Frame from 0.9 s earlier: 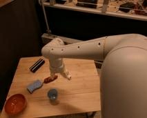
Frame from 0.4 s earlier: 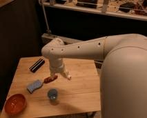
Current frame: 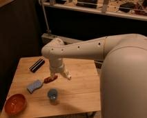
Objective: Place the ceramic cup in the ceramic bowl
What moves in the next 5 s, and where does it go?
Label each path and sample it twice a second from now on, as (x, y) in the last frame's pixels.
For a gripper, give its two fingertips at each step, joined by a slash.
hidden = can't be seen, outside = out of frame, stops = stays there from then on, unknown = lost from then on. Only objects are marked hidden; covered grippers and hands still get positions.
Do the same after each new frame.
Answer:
robot's right gripper: (52, 77)/(66, 76) (52, 77)/(66, 76) (52, 77)/(66, 76) (52, 77)/(66, 76) (52, 77)/(66, 76) (52, 77)/(66, 76) (51, 77)/(66, 76) (50, 81)/(64, 79) (52, 89)/(66, 85) (53, 95)/(66, 90) (51, 97)/(63, 92)

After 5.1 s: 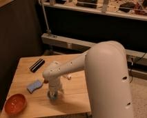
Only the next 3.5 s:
blue-gray ceramic cup: (53, 95) (49, 93) (40, 86) (24, 87) (12, 95) (11, 102) (14, 105) (13, 106)
robot's right gripper: (51, 96)/(61, 92) (52, 91)/(53, 91) (44, 84)/(45, 83) (28, 82)/(29, 82) (13, 93)/(14, 92) (11, 101)/(14, 96) (12, 110)/(19, 93) (7, 113)/(16, 94)

